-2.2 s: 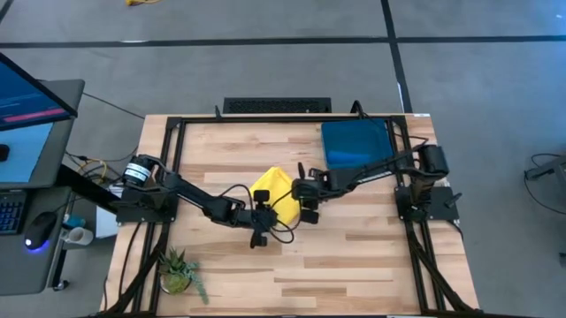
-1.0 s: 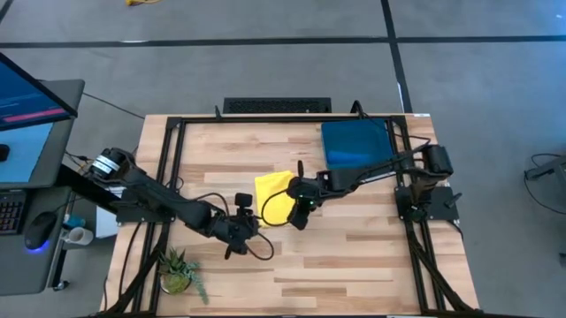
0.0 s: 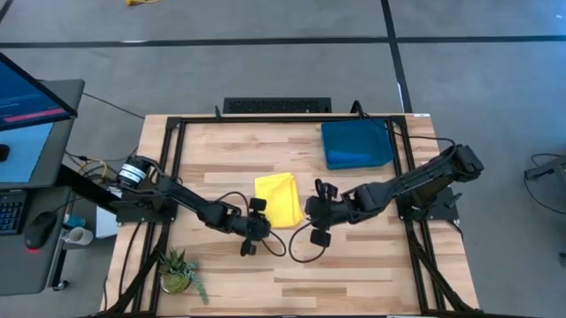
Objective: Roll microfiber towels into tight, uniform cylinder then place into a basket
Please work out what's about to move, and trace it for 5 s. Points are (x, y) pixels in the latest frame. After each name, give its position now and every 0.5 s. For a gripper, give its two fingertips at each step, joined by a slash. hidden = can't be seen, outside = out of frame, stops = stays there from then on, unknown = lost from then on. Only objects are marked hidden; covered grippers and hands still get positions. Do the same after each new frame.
robot's left gripper: (270, 226)/(268, 231) (267, 227)/(265, 233) (267, 217)/(266, 223) (271, 216)/(270, 222) (260, 216)/(260, 222) (257, 228)/(256, 235) (253, 228)/(251, 240) (257, 221)/(256, 232) (259, 219)/(257, 230) (259, 215)/(257, 226) (259, 218)/(257, 223)
robot's right gripper: (307, 220)/(309, 213) (306, 219)/(308, 212) (306, 219)/(307, 212) (305, 219)/(306, 212) (299, 225)/(299, 217) (294, 233)/(293, 225) (288, 239)/(284, 227) (289, 236)/(286, 224) (293, 230)/(290, 219) (293, 227)/(291, 217) (291, 219)/(291, 215)

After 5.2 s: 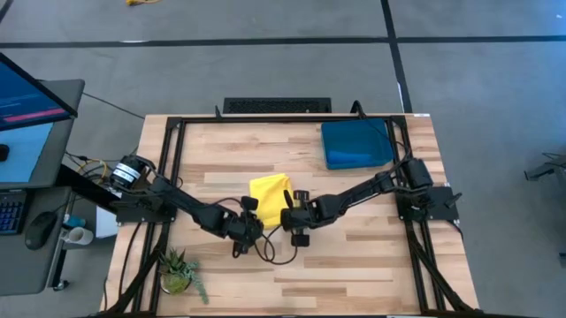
yellow microfiber towel: (274, 202) (275, 226) (275, 242) (275, 248) stops
robot's left gripper: (258, 220)/(257, 223) (257, 238)/(257, 239) (248, 261)/(248, 262) (252, 261)/(252, 262) (251, 265)/(250, 269) (251, 267)/(249, 275) (257, 266)/(255, 273) (264, 266)/(261, 274) (265, 262)/(262, 271) stops
robot's right gripper: (292, 220)/(292, 219) (295, 249)/(295, 249) (296, 265)/(296, 265) (293, 270)/(293, 270) (288, 267)/(288, 266) (286, 266)/(287, 265) (288, 269)/(288, 267) (285, 264)/(285, 261) (282, 258)/(282, 255) (285, 258)/(285, 251) (308, 252)/(305, 243)

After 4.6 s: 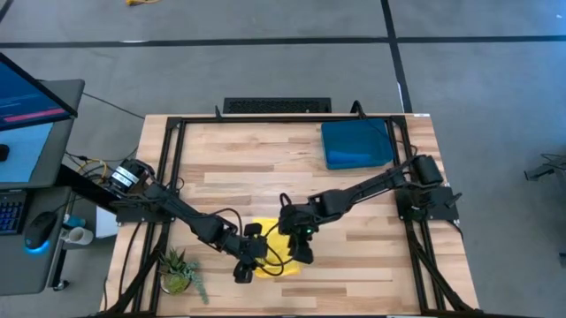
robot's left gripper: (265, 257)/(263, 266) (264, 258)/(263, 267) (264, 264)/(263, 269) (264, 265)/(261, 274) (264, 263)/(262, 273) (263, 267)/(261, 276) (265, 264)/(263, 274) (266, 268)/(265, 272) (273, 269)/(273, 270) (289, 260)/(289, 260) (297, 244)/(297, 244)
robot's right gripper: (289, 257)/(288, 249) (311, 255)/(308, 245) (304, 267)/(300, 257) (302, 268)/(298, 258) (302, 267)/(298, 258) (301, 266)/(298, 257) (301, 266)/(298, 257) (301, 266)/(298, 257) (298, 272)/(295, 265) (296, 260)/(296, 259) (296, 260)/(296, 260)

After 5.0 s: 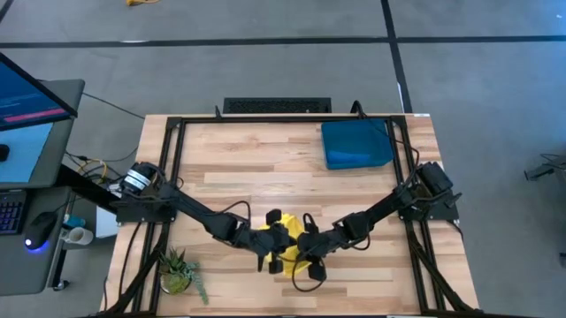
yellow microfiber towel: (286, 245) (286, 249) (287, 249) (291, 250) (292, 251) (293, 250) (293, 245) (293, 232) (296, 222) stops
robot's left gripper: (297, 244)/(297, 244) (298, 243)/(298, 244) (302, 249)/(302, 249) (300, 255)/(300, 255) (296, 250)/(293, 260) (284, 242)/(283, 251) (283, 238)/(283, 246) (279, 231)/(279, 240) (280, 224)/(280, 232) stops
robot's right gripper: (296, 260)/(296, 260) (292, 267)/(292, 266) (293, 266)/(293, 266) (304, 271)/(304, 270) (312, 274)/(312, 273) (299, 268)/(299, 267) (311, 259)/(311, 258) (311, 239)/(311, 238) (318, 228)/(319, 227) (327, 235)/(327, 233) (338, 223)/(339, 222)

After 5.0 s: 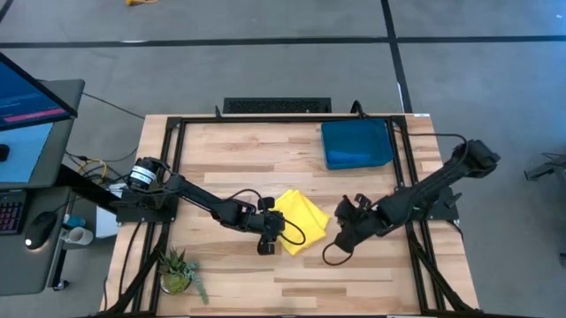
robot's left gripper: (282, 224)/(282, 233) (281, 226)/(281, 234) (281, 226)/(281, 234) (281, 226)/(281, 235) (281, 226)/(281, 235) (281, 227)/(281, 235) (281, 226)/(280, 234) (284, 210)/(284, 219) (295, 202)/(294, 210) (295, 196)/(294, 203) (286, 186)/(287, 193)
robot's right gripper: (338, 223)/(339, 222) (321, 231)/(322, 230) (320, 233)/(325, 227) (318, 240)/(323, 233) (320, 231)/(323, 229) (322, 229)/(322, 229) (332, 213)/(333, 213) (333, 210)/(333, 210) stops

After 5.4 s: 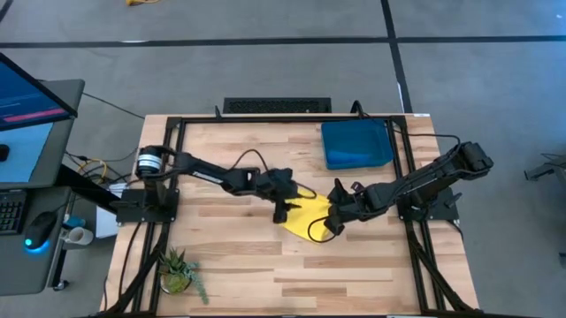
yellow microfiber towel: (307, 215) (306, 210) (308, 205) (307, 204) (306, 201) (306, 203) (301, 200) (303, 203) stops
robot's left gripper: (301, 197)/(300, 205) (293, 189)/(294, 196) (295, 188)/(297, 195) (291, 183)/(293, 190) (288, 177)/(291, 184) (298, 185)/(299, 193) (286, 181)/(288, 188) (289, 184)/(291, 192) (289, 184)/(291, 192) (278, 195)/(279, 203) (279, 198)/(279, 206)
robot's right gripper: (334, 208)/(335, 208) (334, 208)/(335, 208) (335, 192)/(336, 192) (332, 194)/(333, 194) (335, 195)/(335, 195) (332, 197)/(333, 196) (330, 198)/(331, 197) (329, 197)/(331, 195) (333, 198)/(336, 193) (318, 221)/(321, 216) (318, 228)/(320, 223)

